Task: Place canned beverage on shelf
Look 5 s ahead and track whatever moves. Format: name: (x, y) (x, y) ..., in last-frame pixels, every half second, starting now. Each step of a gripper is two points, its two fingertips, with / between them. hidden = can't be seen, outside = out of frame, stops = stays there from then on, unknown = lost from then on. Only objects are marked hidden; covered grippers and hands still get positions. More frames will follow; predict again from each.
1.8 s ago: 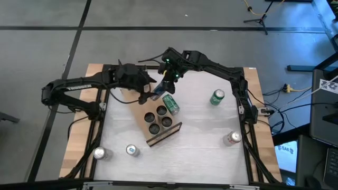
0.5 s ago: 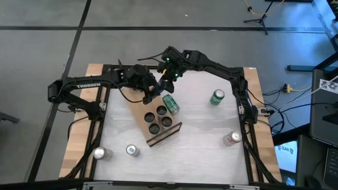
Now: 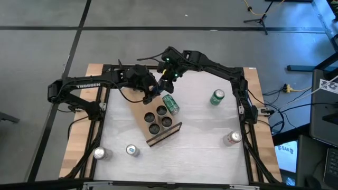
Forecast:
blue and silver slim can: (156, 90) (156, 90) (155, 86) (144, 85) (143, 92) (145, 94) (147, 96) stops
robot's left gripper: (159, 86)/(160, 93) (159, 86)/(160, 93) (157, 83)/(159, 90) (146, 82)/(148, 89) (144, 88)/(146, 95) (146, 91)/(149, 97) (149, 93)/(152, 99) (149, 93)/(152, 100) stops
robot's right gripper: (159, 88)/(160, 81) (159, 87)/(160, 81) (161, 88)/(164, 78) (168, 87)/(169, 75) (161, 85)/(160, 72) (158, 86)/(157, 73) (156, 90)/(155, 77) stops

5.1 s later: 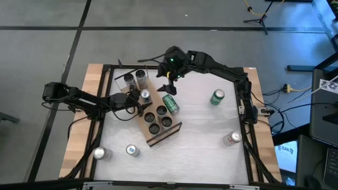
robot's left gripper: (149, 93)/(153, 103) (148, 92)/(152, 102) (147, 91)/(151, 101) (146, 89)/(150, 99) (148, 83)/(152, 94) (149, 76)/(154, 87) (151, 82)/(156, 92) (143, 82)/(150, 88) (142, 89)/(150, 95) stops
robot's right gripper: (158, 91)/(157, 77) (159, 91)/(158, 78) (159, 91)/(158, 78) (159, 91)/(158, 78) (161, 91)/(161, 78) (178, 93)/(176, 80) (184, 97)/(185, 84) (183, 98)/(183, 85) (182, 100)/(182, 87) stops

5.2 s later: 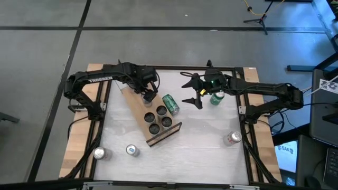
blue and silver slim can: (147, 99) (147, 99) (147, 99) (147, 99) (147, 99) (147, 98) (146, 95) (145, 90) stops
robot's left gripper: (141, 91)/(149, 97) (143, 92)/(151, 98) (142, 88)/(150, 94) (143, 90)/(151, 96) (142, 92)/(150, 99) (143, 93)/(149, 99) (143, 89)/(147, 95) (142, 84)/(145, 90) stops

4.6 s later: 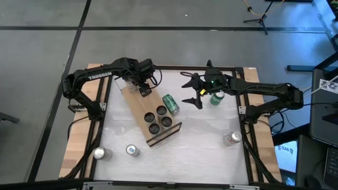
robot's left gripper: (143, 82)/(147, 88) (143, 82)/(147, 88) (142, 81)/(147, 89) (143, 80)/(148, 88) (148, 78)/(153, 86) (149, 90)/(154, 98) (138, 110)/(144, 118) (133, 125)/(137, 135) (130, 140)/(132, 151) (128, 140)/(132, 152) (130, 140)/(134, 155)

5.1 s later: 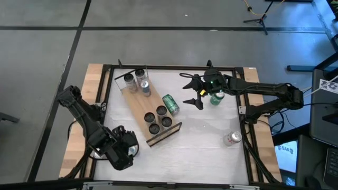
silver slim can: (133, 150) (133, 150) (133, 150) (133, 150) (133, 150) (133, 150) (134, 150) (134, 148) (135, 142) (134, 131) (134, 112)
robot's left gripper: (131, 141)/(134, 156) (129, 142)/(133, 156) (129, 140)/(132, 155) (130, 141)/(132, 155) (131, 140)/(133, 154) (131, 142)/(133, 155) (131, 145)/(133, 153) (131, 143)/(133, 151) (131, 136)/(132, 145) (129, 124)/(131, 133) (127, 105)/(130, 113)

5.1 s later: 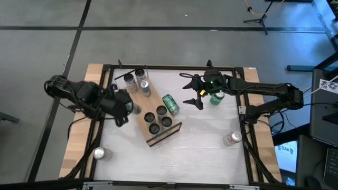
silver slim can: (134, 108) (135, 101) (136, 93) (134, 96) (134, 98) (135, 95) (136, 92) stops
robot's left gripper: (127, 101)/(130, 110) (129, 92)/(131, 100) (131, 87)/(134, 94) (130, 91)/(132, 99) (132, 95)/(134, 102) (132, 90)/(135, 97) (132, 88)/(136, 95) stops

